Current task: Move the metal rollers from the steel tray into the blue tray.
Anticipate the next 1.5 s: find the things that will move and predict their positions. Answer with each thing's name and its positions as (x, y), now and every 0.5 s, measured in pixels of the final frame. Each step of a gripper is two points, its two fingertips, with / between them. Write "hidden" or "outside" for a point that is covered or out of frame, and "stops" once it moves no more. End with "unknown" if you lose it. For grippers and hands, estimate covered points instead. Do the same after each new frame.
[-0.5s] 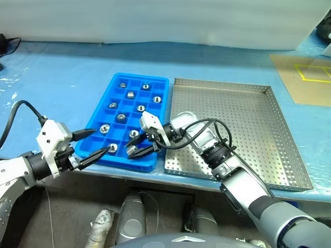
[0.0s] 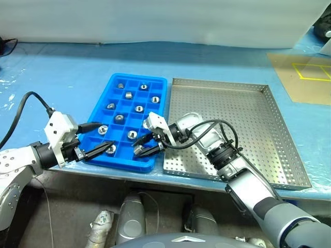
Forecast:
metal roller: (138, 150) (139, 154) (131, 160) (124, 162)
left gripper: (102, 125)/(114, 142) (110, 115)/(121, 133) (141, 104)/(148, 121) (159, 113)/(165, 127)
right gripper: (132, 145)/(135, 157) (139, 123)/(139, 136) (185, 102)/(178, 113) (210, 107)/(199, 114)

